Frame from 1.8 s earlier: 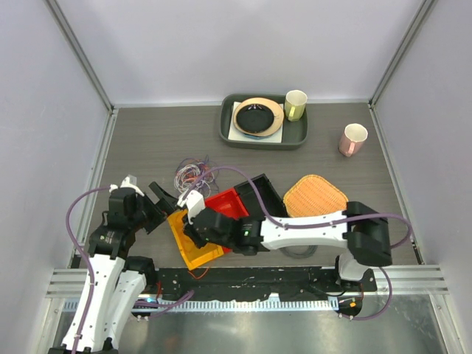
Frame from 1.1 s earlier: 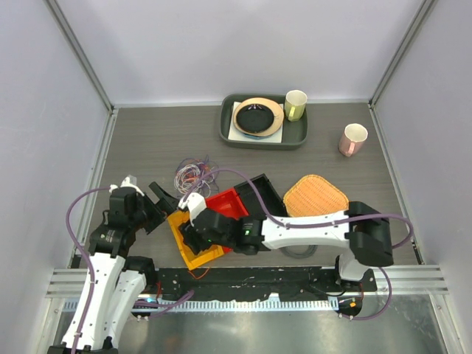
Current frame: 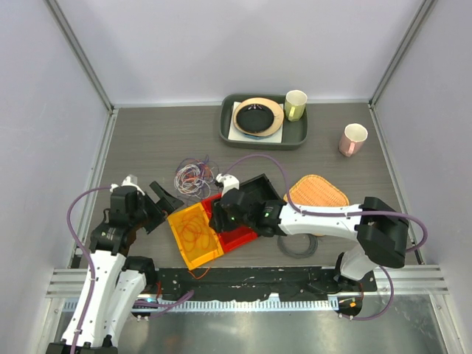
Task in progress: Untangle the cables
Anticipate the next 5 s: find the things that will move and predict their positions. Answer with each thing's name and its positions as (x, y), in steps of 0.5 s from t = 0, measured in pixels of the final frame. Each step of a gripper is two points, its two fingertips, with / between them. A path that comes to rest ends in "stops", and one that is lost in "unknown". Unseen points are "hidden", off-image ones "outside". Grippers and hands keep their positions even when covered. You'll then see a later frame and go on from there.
robot's right gripper: (210, 225)/(219, 221) (213, 225)/(214, 224) (194, 229)/(194, 229) (193, 228)/(193, 228) (191, 229)/(195, 226) (201, 249)/(203, 233) (217, 283)/(209, 270) (214, 274)/(207, 264) (207, 271)/(202, 264) (202, 265)/(202, 265) (193, 226)/(193, 226)

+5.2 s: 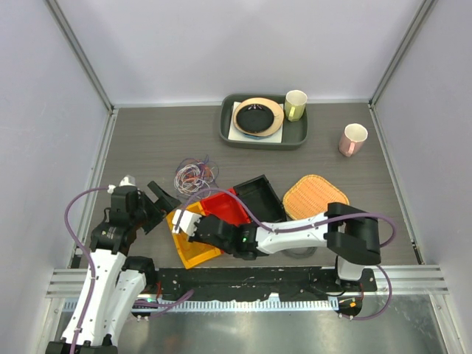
orange cable: (198, 174) (198, 174) (198, 174) (198, 174) (198, 174) (198, 174) (193, 142) (190, 113) (192, 111) (192, 108) (184, 105)
white cable: (192, 180) (192, 180) (192, 180) (192, 180) (192, 180) (192, 180) (189, 168) (187, 158) stops
white cable: (195, 181) (195, 181) (195, 181) (195, 181) (195, 181) (195, 181) (193, 162) (193, 145) (196, 143) (198, 142) (206, 141)
purple cable: (201, 173) (201, 173) (201, 173) (201, 173) (201, 173) (201, 173) (204, 172) (209, 169) (213, 167) stops
purple cable: (198, 171) (198, 171) (198, 171) (198, 171) (198, 171) (198, 171) (199, 166) (202, 159) stops
purple cable: (198, 174) (198, 174) (198, 174) (198, 174) (198, 174) (198, 174) (199, 169) (202, 161) stops
robot's left gripper: (161, 218)/(179, 202) (161, 218)/(178, 201) (161, 219)/(178, 202) (160, 200)/(178, 181) (170, 176)/(185, 162) (180, 176)/(180, 176) (182, 116)/(183, 116) (181, 67)/(181, 67) (181, 78)/(182, 77) (177, 76)/(178, 76) (176, 75)/(177, 75)
robot's right gripper: (194, 223)/(194, 223) (188, 228)/(189, 228) (181, 233)/(194, 215) (217, 181)/(242, 171) (260, 168)/(286, 167) (260, 172)/(286, 171) (243, 174)/(267, 166) (208, 161)/(227, 144) (211, 170)/(228, 151) (199, 166)/(209, 147) (187, 147)/(193, 137)

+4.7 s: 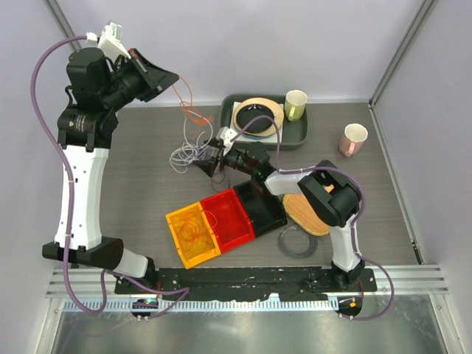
orange cable: (191, 105) (181, 105) (167, 107) (133, 124) (98, 142) (125, 120) (141, 154) (173, 181) (187, 208) (190, 220) (191, 226)
white cable: (187, 156) (189, 156) (199, 158) (213, 163) (217, 165) (220, 166) stops
white cable: (198, 142) (211, 141) (226, 139) (244, 143) (257, 151) (251, 157) (245, 170) stops
purple cable: (214, 167) (215, 167) (224, 164) (237, 159) (240, 159) stops
purple cable: (204, 157) (203, 156) (208, 155) (217, 154) (220, 153) (221, 156) stops
purple cable: (204, 159) (203, 158) (207, 157) (215, 156) (218, 155) stops
robot's left gripper: (177, 75)/(177, 75) (171, 74)/(171, 74) (124, 78)/(125, 78) (83, 86)/(83, 86) (50, 95)/(50, 95) (87, 88)/(87, 87) (137, 117)/(137, 117) (162, 159)/(162, 158) (168, 182)/(169, 182) (172, 193)/(172, 193) (170, 210)/(170, 210)
robot's right gripper: (193, 162)/(203, 143) (192, 146)/(192, 146) (262, 131)/(263, 131) (273, 134)/(273, 134) (293, 136)/(294, 136) (265, 139)/(270, 138) (253, 142)/(276, 136) (277, 162)/(301, 158) stops

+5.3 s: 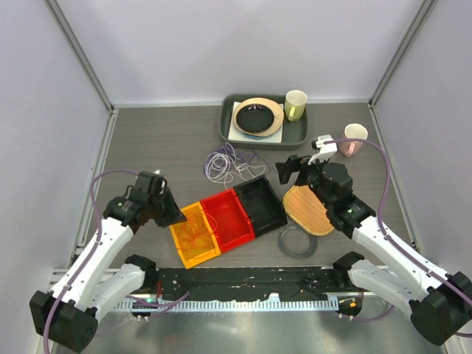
white cable: (221, 166) (221, 166) (221, 166) (221, 166) (221, 166) (221, 166) (221, 166) (221, 166) (202, 167) (170, 171) (160, 174)
white cable: (245, 170) (245, 170) (245, 170) (245, 170) (245, 170) (245, 170) (245, 170) (245, 170) (234, 170) (220, 169) (218, 169)
purple cable: (242, 159) (242, 159) (242, 159) (242, 159) (242, 159) (242, 159) (242, 159) (242, 158) (253, 148) (294, 101) (271, 103)
purple cable: (222, 157) (222, 157) (222, 157) (222, 157) (222, 157) (222, 157) (222, 157) (222, 158) (192, 160) (151, 170) (144, 179)
purple cable: (221, 158) (221, 158) (221, 158) (221, 158) (221, 158) (221, 158) (221, 158) (220, 159) (190, 161) (150, 172) (144, 180)
robot's left gripper: (185, 218)/(185, 218) (189, 216)/(189, 216) (188, 220)/(189, 220) (186, 215)/(195, 212) (172, 209)/(196, 200) (176, 191)/(202, 181) (187, 166)/(210, 157) (205, 156)/(218, 153) (185, 155)/(185, 155) (133, 172)/(134, 171) (141, 176)/(142, 176)
robot's right gripper: (277, 163)/(301, 159) (279, 163)/(303, 159) (279, 163)/(304, 159) (279, 163)/(304, 159) (277, 165)/(300, 160) (248, 161)/(269, 152) (237, 160)/(250, 153) (242, 156)/(242, 156) (267, 127)/(267, 127) (329, 91)/(329, 91) (293, 82)/(293, 82)

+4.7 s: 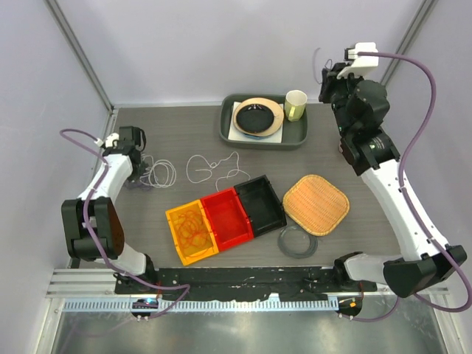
white cable: (159, 173) (161, 174) (164, 176) (166, 178) (166, 178) (166, 178) (166, 178) (170, 177) (182, 174) (195, 171) (201, 171)
purple cable: (321, 68) (224, 136) (227, 164) (230, 187) (217, 188) (219, 198) (219, 211) (221, 219) (224, 220) (226, 222) (227, 223)
purple cable: (141, 178) (146, 181) (149, 182) (151, 183) (151, 183) (151, 183) (151, 183) (157, 180) (172, 173) (188, 165) (194, 165)
purple cable: (141, 179) (146, 181) (149, 183) (151, 184) (151, 184) (151, 184) (151, 184) (157, 182) (172, 176) (188, 170) (194, 171)
robot's left gripper: (136, 177)/(136, 176) (142, 180)/(143, 180) (143, 188)/(143, 188) (143, 187)/(144, 187) (143, 187)/(144, 186) (144, 186)/(145, 186) (146, 186)/(146, 186) (147, 186)/(147, 185) (160, 179)/(160, 178) (181, 140)/(181, 139) (186, 139)/(186, 139)
robot's right gripper: (324, 70)/(324, 70) (261, 110)/(261, 110) (229, 152)/(229, 151) (218, 175)/(219, 175) (211, 171)/(211, 171) (224, 196)/(224, 196) (227, 214)/(228, 214) (222, 222)/(233, 213) (212, 204)/(232, 186) (205, 187)/(220, 167) (186, 171)/(197, 156)

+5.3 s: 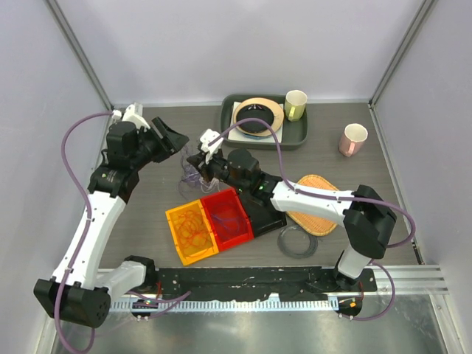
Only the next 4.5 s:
white cable: (203, 176) (208, 176) (212, 175) (214, 174) (210, 171) (182, 174) (173, 176) stops
purple cable: (191, 170) (202, 169) (206, 153) (211, 139) (222, 120) hidden (327, 68) (305, 84) (280, 115) (259, 128)
purple cable: (191, 177) (203, 179) (208, 179) (210, 176) (199, 168) (168, 175) (162, 178) (164, 179) stops
robot's left gripper: (175, 144)/(187, 137) (166, 169)/(188, 161) (185, 160)/(204, 159) (202, 159)/(214, 158) (183, 165)/(184, 165) (130, 182)/(130, 182) (135, 185)/(136, 185) (149, 187)/(149, 186) (154, 191)/(154, 190) (155, 191)/(155, 191)
robot's right gripper: (189, 158)/(189, 158) (198, 137)/(198, 137) (199, 116)/(199, 116) (203, 79)/(203, 79) (255, 57)/(255, 57) (365, 30)/(365, 30) (359, 21)/(359, 21) (318, 49)/(318, 49) (289, 74)/(289, 74) (270, 94)/(270, 94)

